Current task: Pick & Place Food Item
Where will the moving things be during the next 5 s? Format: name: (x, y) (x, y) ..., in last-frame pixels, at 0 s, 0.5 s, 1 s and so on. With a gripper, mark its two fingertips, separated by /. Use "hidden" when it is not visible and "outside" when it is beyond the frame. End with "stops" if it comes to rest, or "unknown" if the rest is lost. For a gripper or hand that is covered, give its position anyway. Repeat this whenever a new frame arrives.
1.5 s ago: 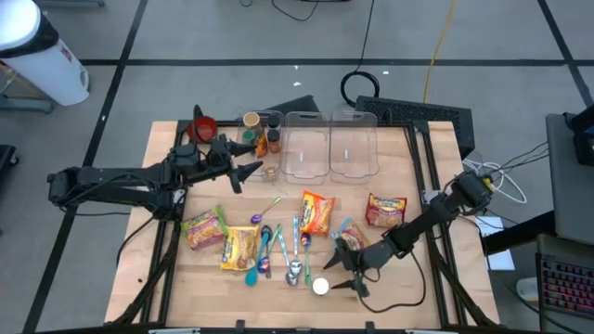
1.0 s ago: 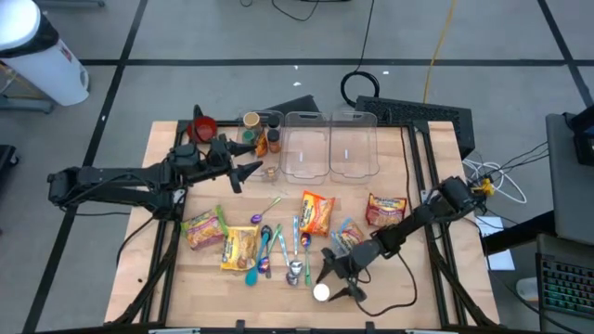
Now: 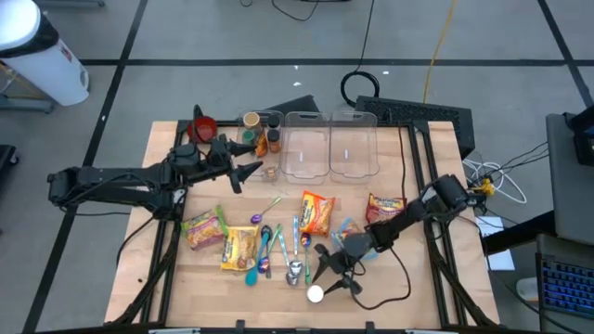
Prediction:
white-capped spice jar: (316, 292) (315, 292) (314, 292) (314, 291) (314, 291) (314, 291) (314, 291) (316, 284) (302, 239) (299, 233) (297, 230)
robot's left gripper: (258, 147)/(263, 162) (258, 149)/(263, 164) (258, 154)/(264, 168) (260, 167)/(264, 182) (261, 171)/(264, 186) (261, 171)/(264, 186) (261, 171)/(264, 186) (261, 172)/(264, 186) (268, 180)/(271, 195) (282, 204)/(281, 220) (293, 220)/(291, 239)
robot's right gripper: (322, 294)/(313, 282) (330, 287)/(323, 275) (328, 297)/(319, 282) (326, 316)/(322, 288) (326, 302)/(326, 280) (316, 304)/(314, 282) (311, 303)/(309, 288) (312, 295)/(310, 281) (296, 247)/(296, 234) (297, 239)/(298, 227) (295, 238)/(296, 226)

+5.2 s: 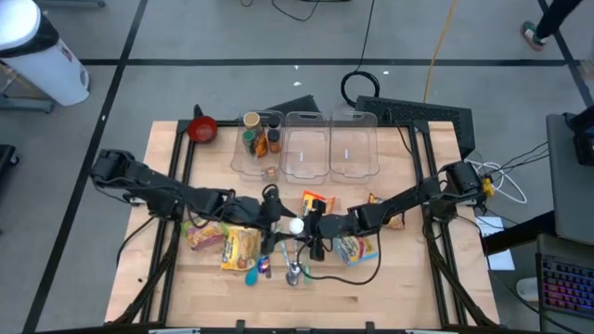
white-capped spice jar: (296, 229) (296, 229) (296, 229) (295, 228) (291, 227) (272, 202) (247, 167) (244, 153) stops
robot's left gripper: (297, 216)/(297, 236) (297, 216)/(297, 235) (299, 216)/(298, 236) (301, 219)/(300, 235) (300, 221)/(299, 235) (277, 194)/(279, 209) (248, 153)/(255, 165) (241, 141)/(249, 148) (240, 144)/(248, 149) (245, 145)/(253, 151) (242, 143)/(256, 153)
robot's right gripper: (295, 238)/(295, 226) (294, 237)/(295, 225) (294, 237)/(295, 225) (294, 238)/(295, 226) (293, 240)/(294, 226) (299, 246)/(299, 228) (311, 247)/(307, 227) (318, 243)/(313, 224) stops

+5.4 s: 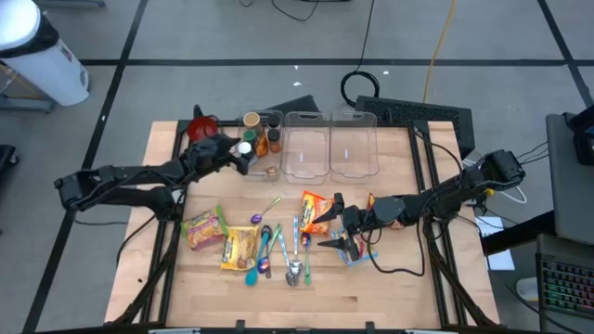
dark red noodle packet: (386, 212) (386, 212) (386, 212) (386, 212) hidden (386, 212) (382, 212) (361, 214) (339, 209) (324, 176) (348, 143)
robot's left gripper: (242, 139)/(257, 151) (247, 150)/(255, 166) (251, 153)/(255, 173) (252, 155)/(255, 178) (250, 145)/(255, 172) (249, 142)/(254, 170) (249, 142)/(254, 169) (251, 141)/(257, 167) (262, 142)/(268, 167) stops
robot's right gripper: (318, 243)/(313, 223) (318, 243)/(313, 223) (315, 236)/(312, 215) (333, 231)/(334, 211) (373, 215)/(380, 200) (376, 210)/(381, 199) (378, 206)/(378, 205) (367, 209)/(367, 209) (337, 204)/(337, 204) (323, 172)/(323, 172) (351, 133)/(351, 133)

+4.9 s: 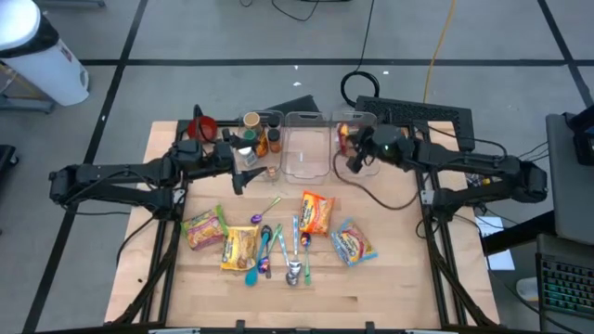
dark red noodle packet: (346, 142) (355, 146) (354, 150) (352, 153) stops
blue noodle packet: (354, 242) (354, 242) (354, 242) (354, 242) (354, 242) (354, 242) (354, 242) (354, 242) (352, 243) (350, 244) (351, 228)
robot's right gripper: (347, 135)/(347, 135) (355, 138)/(355, 138) (355, 145)/(355, 145) (350, 144)/(354, 139) (340, 163)/(345, 152) (342, 235)/(340, 218) (343, 262)/(339, 247) (356, 261)/(354, 247) (357, 257)/(356, 249) (353, 249)/(353, 248) (354, 237)/(354, 237)

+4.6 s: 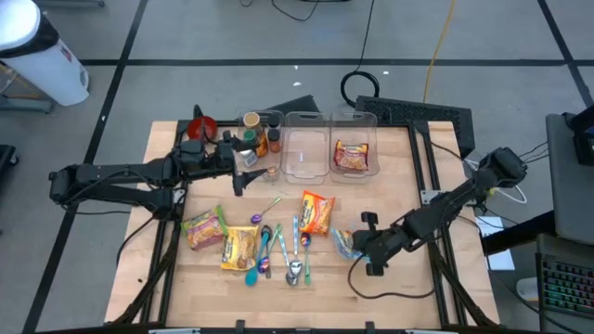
blue noodle packet: (350, 244) (351, 223) (352, 200) (351, 170) (354, 148) (350, 138) (351, 136) (349, 140) stops
robot's right gripper: (353, 248)/(353, 248) (355, 232)/(355, 232) (357, 200)/(357, 200) (357, 167)/(357, 167) (362, 143)/(362, 143) (353, 130)/(353, 130) (351, 132)/(351, 132) (351, 136)/(351, 135) (343, 132)/(346, 127) (346, 129)/(351, 125) (345, 138)/(345, 138)

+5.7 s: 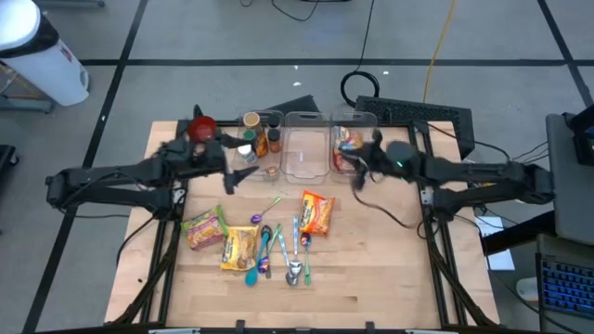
orange noodle packet: (316, 213) (316, 213) (316, 213) (317, 212) (322, 225) stops
robot's left gripper: (254, 142)/(260, 167) (223, 150)/(228, 173) (227, 152)/(233, 174) (231, 152)/(236, 175) (231, 152)/(236, 175) (231, 152)/(236, 175) (232, 153)/(237, 175) stops
robot's right gripper: (341, 153)/(342, 151) (343, 192)/(344, 185) (315, 220)/(314, 207) (320, 214)/(320, 203) (324, 230)/(324, 223) (339, 219)/(341, 210) (345, 221)/(347, 213) (344, 215)/(347, 208) (337, 210)/(340, 203) (334, 213)/(337, 206) (332, 213)/(334, 206)

